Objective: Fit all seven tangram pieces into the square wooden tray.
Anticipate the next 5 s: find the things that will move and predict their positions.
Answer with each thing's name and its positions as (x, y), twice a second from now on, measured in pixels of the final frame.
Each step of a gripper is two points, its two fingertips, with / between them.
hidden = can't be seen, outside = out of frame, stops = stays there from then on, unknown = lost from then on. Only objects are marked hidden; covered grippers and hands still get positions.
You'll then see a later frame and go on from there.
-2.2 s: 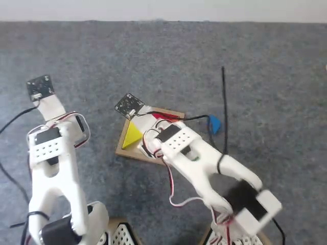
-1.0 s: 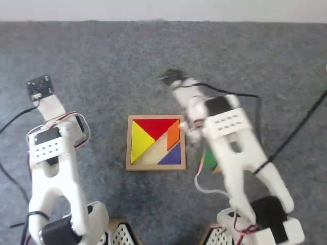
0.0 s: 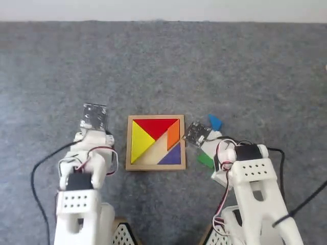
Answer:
left gripper: (96, 157)/(104, 158) (93, 162)/(101, 163) (92, 164)/(100, 165) stops
right gripper: (222, 169)/(227, 163) (222, 170)/(224, 159) (221, 172)/(222, 158) (221, 172)/(222, 158) (220, 172)/(221, 159) (216, 171)/(217, 159) (218, 171)/(218, 160) (218, 172)/(219, 162) (219, 172)/(220, 162) (215, 171)/(216, 161) (194, 166)/(196, 157)

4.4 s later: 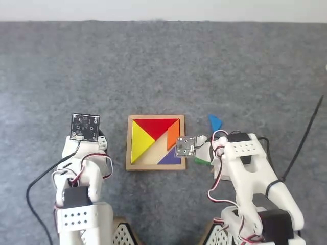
small brown triangle: (219, 167) hidden hidden hidden hidden (152, 154) hidden hidden (149, 158) (147, 159) hidden
left gripper: (90, 165)/(98, 166) (90, 165)/(98, 166) (90, 165)/(98, 166) (90, 165)/(97, 166) (90, 165)/(97, 166) (95, 164)/(102, 165) (121, 158)/(129, 160) (148, 152)/(155, 155) (137, 152)/(144, 155) (128, 148)/(134, 151) (141, 153)/(147, 156)
right gripper: (219, 172)/(220, 162) (198, 167)/(200, 158) (177, 163)/(180, 153) (175, 155)/(179, 146) (177, 147)/(184, 138) (181, 139)/(189, 132) (188, 137)/(198, 131) (195, 134)/(206, 130) (195, 134)/(206, 130) (201, 132)/(212, 129) (206, 131)/(217, 129)

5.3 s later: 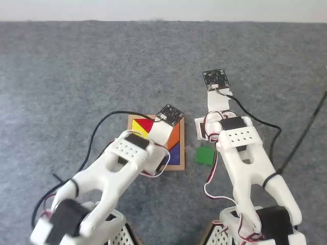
left gripper: (149, 156)/(155, 159) (125, 159)/(132, 162) (114, 158)/(121, 161) (116, 156)/(119, 163) (122, 157)/(124, 164) (130, 158)/(131, 165) (111, 157)/(114, 162) (85, 157)/(91, 158) (69, 156)/(77, 155) stops
right gripper: (209, 131)/(221, 129) (209, 131)/(221, 129) (211, 130)/(222, 129) (211, 130)/(222, 129) (211, 130)/(222, 129) (211, 130)/(222, 129) (191, 143)/(199, 140) (165, 160)/(169, 154) (149, 169)/(150, 162) (145, 167)/(147, 161) (149, 158)/(151, 152)

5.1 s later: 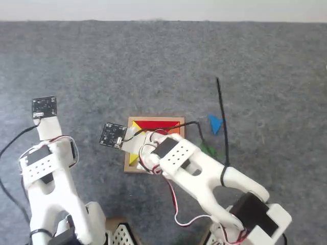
left gripper: (67, 157)/(75, 156) (67, 157)/(75, 156) (68, 158)/(76, 156) (68, 158)/(76, 156) (68, 158)/(76, 156) (68, 158)/(76, 156) (68, 158)/(76, 156) (68, 158)/(76, 156) (69, 157)/(77, 156) (72, 160)/(79, 159) (77, 167)/(84, 165)
right gripper: (150, 156)/(152, 150) (152, 155)/(154, 149) (147, 167)/(148, 161) (146, 169)/(147, 163) (146, 167)/(147, 160) (146, 165)/(147, 158) (147, 166)/(148, 160) (148, 167)/(149, 161) (148, 167)/(147, 161) (147, 167)/(146, 161) (145, 168)/(144, 162)

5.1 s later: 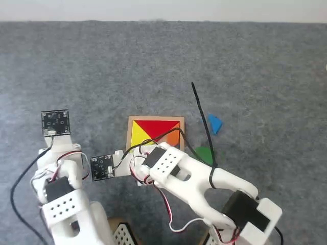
small brown triangle: hidden hidden hidden (147, 161) (147, 161) hidden (144, 162) (141, 163) (138, 165) stops
right gripper: (145, 168)/(144, 162) (151, 157)/(152, 151) (154, 152)/(157, 147) (158, 147)/(161, 142) (156, 149)/(159, 144) (151, 155)/(154, 150) (159, 146)/(163, 141) (149, 157)/(152, 152) (158, 151)/(162, 145) (195, 139)/(204, 132) (209, 132)/(221, 125)

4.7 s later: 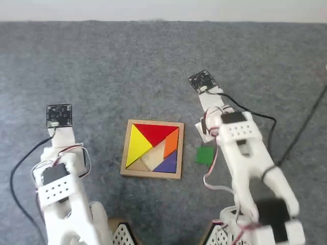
small blue triangle: hidden hidden hidden hidden (216, 125) hidden (180, 139) (157, 158) (157, 159) (155, 147) (161, 139)
right gripper: (209, 134)/(221, 127) (209, 130)/(221, 124) (209, 127)/(222, 120) (210, 126)/(220, 120) (212, 127)/(221, 121) (225, 124)/(234, 118) (178, 144)/(185, 137) (155, 162)/(159, 153) (156, 163)/(159, 153) (153, 152)/(159, 143) (158, 144)/(166, 137)

